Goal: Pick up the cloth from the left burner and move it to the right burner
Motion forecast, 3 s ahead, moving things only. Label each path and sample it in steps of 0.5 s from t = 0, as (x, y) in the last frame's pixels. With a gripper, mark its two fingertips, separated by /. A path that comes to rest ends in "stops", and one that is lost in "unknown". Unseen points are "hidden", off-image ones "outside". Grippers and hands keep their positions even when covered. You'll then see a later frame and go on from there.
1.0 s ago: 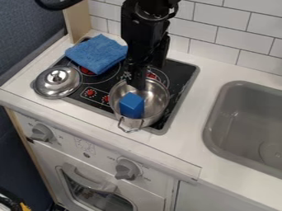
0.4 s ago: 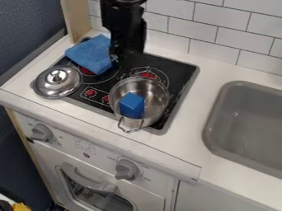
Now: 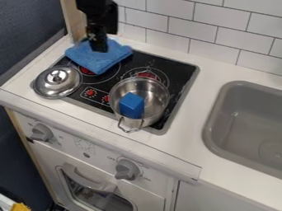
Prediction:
blue cloth: (99, 54) (99, 54) (99, 54) (99, 55) (101, 57) (137, 65) (169, 73)
black robot gripper: (100, 52)/(113, 34) (94, 44)/(105, 30) (93, 54)/(102, 41) (98, 63)/(105, 51) (100, 66)/(106, 54) (136, 75)/(144, 63) (167, 85)/(176, 72)

